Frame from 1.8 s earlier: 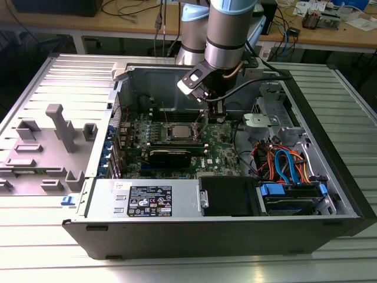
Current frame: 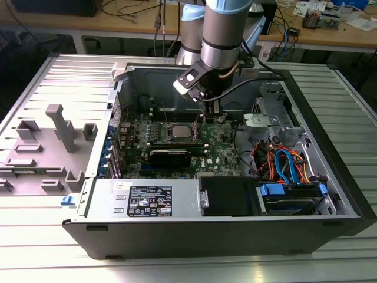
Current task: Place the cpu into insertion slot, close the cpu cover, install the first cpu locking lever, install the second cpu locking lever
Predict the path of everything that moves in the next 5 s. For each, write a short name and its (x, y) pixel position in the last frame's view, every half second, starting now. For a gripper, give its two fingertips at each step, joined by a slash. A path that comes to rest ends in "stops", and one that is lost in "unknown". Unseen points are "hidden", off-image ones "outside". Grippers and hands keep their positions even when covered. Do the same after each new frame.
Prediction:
metal cpu cover: (197, 121) (197, 121) (197, 121) (196, 121) (196, 121) (196, 121) (196, 121) (195, 121) (194, 121) (189, 125) (184, 129)
gripper: (209, 122)/(209, 122) (208, 122)/(208, 122) (207, 122)/(207, 122) (207, 122)/(207, 122) (207, 122)/(207, 122) (206, 122)/(206, 122) (205, 122)/(205, 122) (204, 122)/(204, 122) (203, 122)/(203, 121) stops

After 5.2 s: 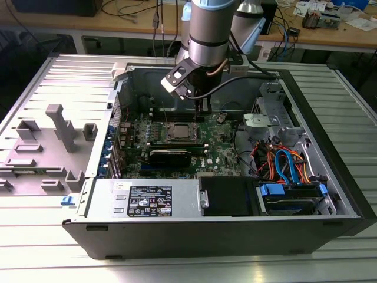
gripper: (199, 120)/(199, 120) (199, 120)/(199, 120) (199, 120)/(199, 120) (198, 120)/(198, 120) (192, 120)/(192, 120) (186, 120)/(186, 120) stops

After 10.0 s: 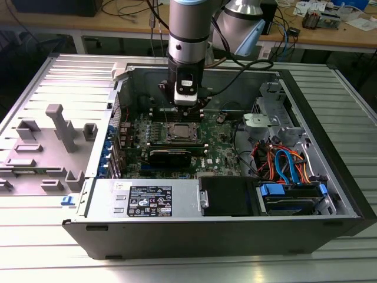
gripper: (182, 119)/(182, 119) (182, 119)/(181, 119) (181, 120)/(181, 120) (181, 120)/(181, 120) (181, 120)/(181, 120) (181, 120)/(180, 120) (179, 120)/(179, 120) (174, 120)/(174, 120) (171, 120)/(171, 119) (165, 119)/(165, 119) (162, 119)/(162, 119)

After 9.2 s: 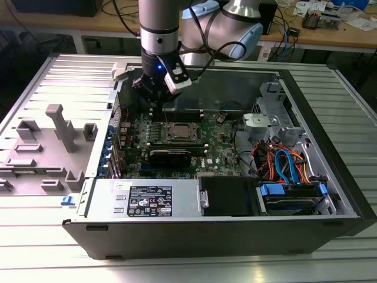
cpu locking lever: (165, 114) (165, 114) (165, 114) (166, 113) (166, 113) (167, 113) (167, 113) (168, 113) (171, 113) (176, 116) (176, 116)
gripper: (159, 112)/(159, 112) (161, 112)/(161, 112) (163, 112)/(163, 112) (164, 112)/(164, 112) (164, 112)/(164, 112) (162, 112)/(161, 112) (160, 112)/(160, 112) (163, 111)/(163, 111) (166, 111)/(166, 111) (170, 111)/(169, 111) (170, 111)/(170, 111)

